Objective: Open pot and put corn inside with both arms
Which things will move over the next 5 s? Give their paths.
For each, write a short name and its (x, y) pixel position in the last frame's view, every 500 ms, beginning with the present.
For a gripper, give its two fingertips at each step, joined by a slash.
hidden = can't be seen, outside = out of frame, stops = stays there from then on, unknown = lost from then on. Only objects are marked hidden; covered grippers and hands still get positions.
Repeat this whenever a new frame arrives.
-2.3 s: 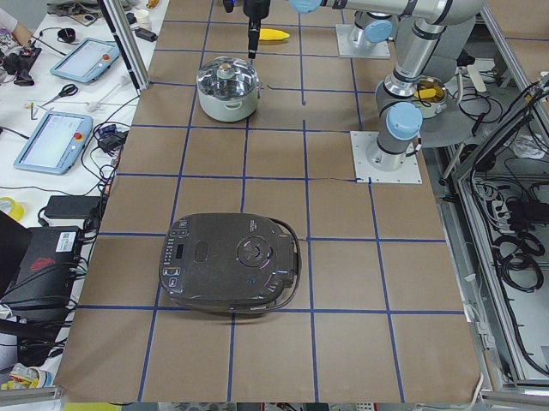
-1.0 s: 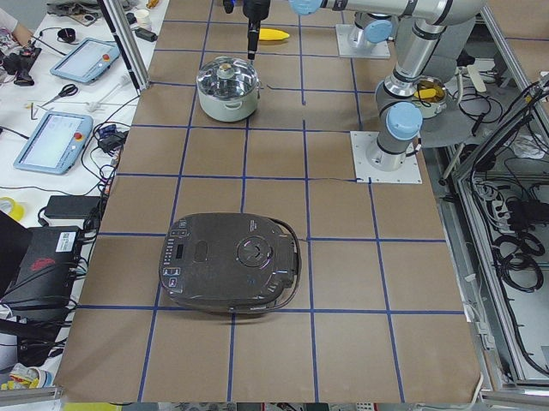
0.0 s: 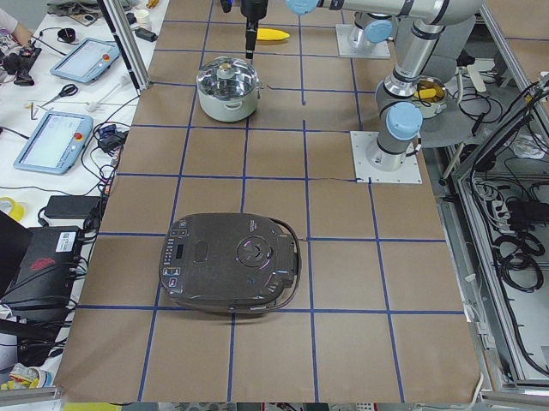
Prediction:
glass pot lid: (227, 76) (227, 76) (227, 76) (227, 76) (227, 76) (227, 76) (227, 76) (227, 75) (227, 77) (227, 114) (227, 152)
robot's left gripper: (249, 60)/(250, 43) (237, 52)/(238, 36) (230, 63)/(231, 48) (225, 76)/(225, 60) (226, 80)/(225, 65) (227, 79)/(226, 67) (226, 77)/(226, 68) (227, 71)/(227, 62) (227, 79)/(228, 70) (232, 119)/(235, 109) (226, 162)/(230, 152)

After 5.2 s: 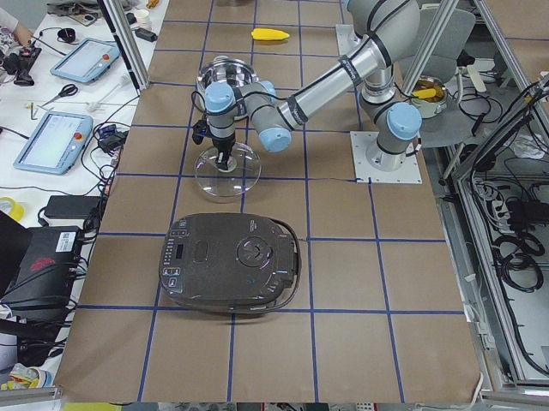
glass pot lid: (227, 170) (229, 174) (231, 179) stops
yellow corn cob: (269, 34) (269, 34) (269, 34) hidden hidden hidden hidden (269, 34) (268, 33) (267, 31) (259, 23)
robot's left gripper: (226, 170)/(229, 160) (229, 176)/(231, 165) (231, 178)/(232, 167) (231, 182)/(232, 170) (232, 179)/(233, 164) (239, 153)/(240, 134) (248, 89)/(247, 71) (257, 66)/(256, 48) (261, 63)/(261, 46) stops
robot's right gripper: outside outside outside (252, 4)/outside (257, 14)/(258, 3) (267, 24)/(269, 14) (265, 32)/(266, 22) (262, 42)/(262, 32) (263, 43)/(263, 35) (262, 41)/(262, 36) (254, 30)/(253, 25)

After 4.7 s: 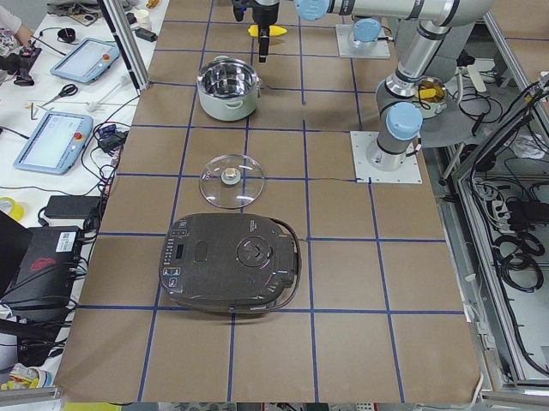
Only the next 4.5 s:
yellow corn cob: (267, 31) (255, 19) (245, 26) (236, 38) (234, 57) (232, 71) (230, 79) (228, 88) stops
robot's right gripper: (260, 38)/(260, 33) (250, 27)/(250, 22) (238, 29)/(240, 25) (227, 46)/(230, 43) (224, 68)/(226, 66) (225, 76)/(226, 73) (223, 72)/(226, 66) (230, 42)/(234, 34) (249, 2)/outside outside

